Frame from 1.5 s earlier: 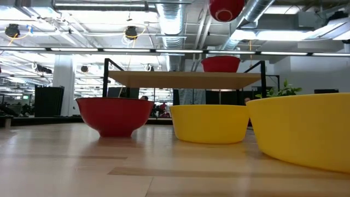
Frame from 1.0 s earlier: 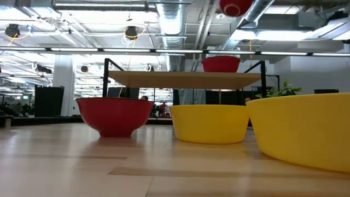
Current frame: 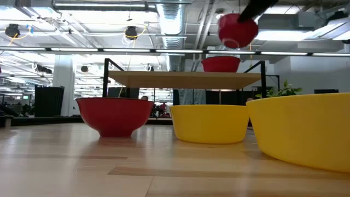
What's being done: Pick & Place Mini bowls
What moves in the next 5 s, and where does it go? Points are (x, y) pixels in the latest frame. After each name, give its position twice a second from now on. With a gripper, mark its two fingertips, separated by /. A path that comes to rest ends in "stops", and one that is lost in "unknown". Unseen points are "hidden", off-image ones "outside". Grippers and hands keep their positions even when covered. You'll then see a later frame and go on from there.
red mini bowl: (238, 31) (232, 38) (226, 46) (223, 50) (223, 51) (223, 52) (222, 52) (219, 57) (219, 60) stops
robot's right gripper: (238, 22)/(238, 22) (224, 30)/(224, 30) (224, 43)/(224, 43) (225, 44)/(225, 44) (225, 46)/(225, 46) (225, 46)/(225, 46) (223, 45)/(223, 45) (222, 54)/(222, 54) stops

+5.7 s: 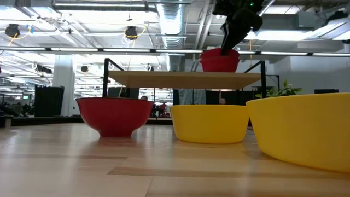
robot's right gripper: (222, 55)/(221, 55) (222, 55)/(221, 55) (222, 55)/(221, 55) (223, 52)/(221, 52) (218, 28)/(216, 30) (226, 5)/(223, 8) (226, 26)/(226, 26) (224, 36)/(225, 35) (227, 44)/(228, 43) stops

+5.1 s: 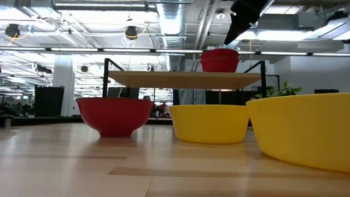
robot's right gripper: (226, 44)/(227, 43) (227, 44)/(228, 43) (227, 46)/(229, 45) (227, 51)/(228, 50) (222, 44)/(223, 43) (218, 37)/(219, 36) (221, 46)/(222, 45) (221, 47)/(222, 46) (219, 49)/(220, 48) (219, 45)/(221, 43) (226, 10)/(229, 11)

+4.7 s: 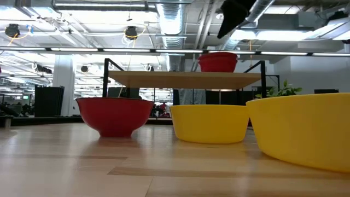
red mini bowl: (115, 117) (115, 117) (115, 117) (115, 117) (115, 117) (115, 117) (115, 117) (116, 117) (116, 114) (117, 109) (118, 104)
robot's left gripper: outside outside (107, 30)/(94, 22) (85, 69)/(64, 67) (91, 98)/(71, 101) (93, 102)/(74, 105) (82, 102)/(72, 103) (81, 101)/(78, 102) (80, 101)/(80, 101) (91, 77)/(90, 77) (92, 74)/(91, 74)
robot's right gripper: (219, 37)/(221, 35) outside outside outside stops

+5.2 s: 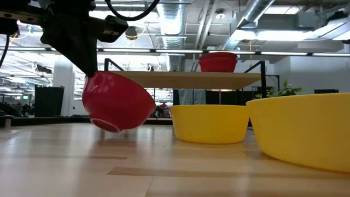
red mini bowl: (118, 102) (121, 90) (123, 78) (121, 86) (109, 102) (98, 115) (98, 115) (99, 114) (100, 112) (109, 99) (130, 72)
robot's left gripper: (92, 74)/(92, 74) (92, 73)/(92, 73) (99, 49)/(99, 49) (101, 57)/(100, 57) (102, 56)/(102, 56) (97, 56)/(97, 56) (74, 60)/(61, 56) (74, 104)/(47, 106) (65, 112)/(62, 112) (88, 75)/(87, 75) (125, 10)/(125, 10)
robot's right gripper: outside outside outside outside outside (227, 24)/(224, 29) (226, 27)/(223, 32) (227, 26)/(223, 31) (227, 26)/(224, 31) (227, 24)/(223, 29) outside/(198, 4)

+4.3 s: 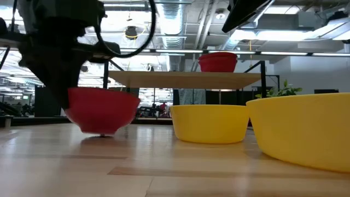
red mini bowl: (101, 110) (121, 83) (142, 55) (162, 28) (164, 35) (164, 39) (165, 53) (167, 55) (171, 53) (179, 43) (181, 44)
robot's left gripper: (68, 104)/(67, 104) (108, 33)/(107, 33) (147, 10)/(146, 10) (154, 28)/(154, 28) (154, 39)/(154, 39) (151, 41)/(150, 41) (147, 58)/(147, 58) (150, 61)/(149, 61) (152, 59)/(151, 59) (161, 50)/(161, 50) (168, 42)/(166, 44)
robot's right gripper: (228, 26)/(224, 31) (211, 13)/(209, 19) outside outside outside/(189, 8) (185, 17)/(190, 24) (186, 37)/(193, 43) (187, 37)/(194, 43) (192, 40)/(199, 45) (192, 42)/(198, 47) (194, 48)/(194, 48)

